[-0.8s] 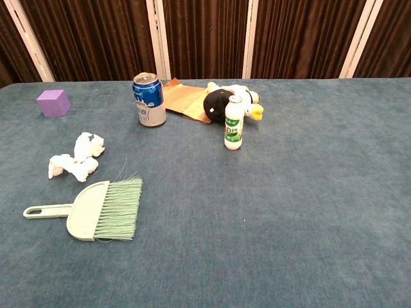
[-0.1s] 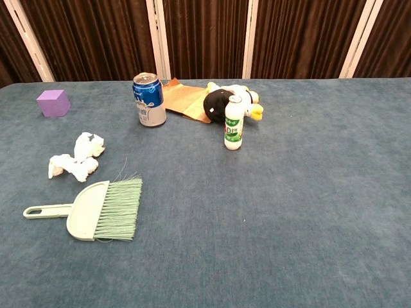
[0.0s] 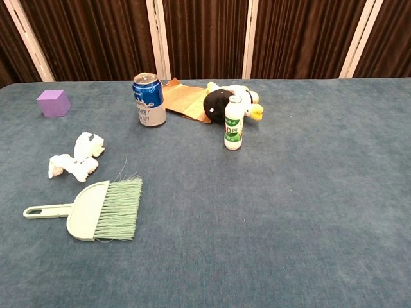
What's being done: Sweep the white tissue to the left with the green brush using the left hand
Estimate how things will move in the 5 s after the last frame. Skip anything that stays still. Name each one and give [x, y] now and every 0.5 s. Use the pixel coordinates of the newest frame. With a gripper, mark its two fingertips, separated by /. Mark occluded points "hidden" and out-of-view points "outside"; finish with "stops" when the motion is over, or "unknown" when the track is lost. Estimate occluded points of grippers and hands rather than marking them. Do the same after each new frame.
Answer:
green hand brush: [92, 210] [92, 210] [92, 210] [92, 210] [95, 208] [111, 188] [118, 161] [48, 141] [15, 114] [23, 134] [0, 148]
crumpled white tissue: [78, 158] [78, 158] [78, 158] [78, 158] [78, 158] [78, 158] [77, 158] [60, 157] [31, 153] [30, 152] [31, 146]
gripper with orange fingertips: outside outside [60, 200]/[51, 217] [63, 201]/[55, 218] [65, 197]/[59, 211] [82, 171]/[75, 183] [88, 140]/[83, 152] [33, 133]/[28, 146] outside [5, 110]/[0, 122] outside

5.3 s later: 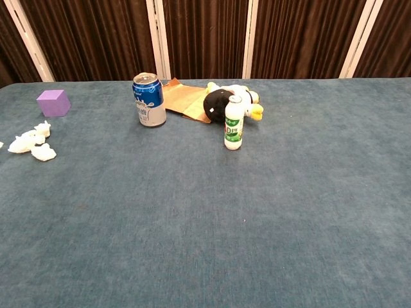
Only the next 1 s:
green hand brush: hidden [3, 139] [59, 227]

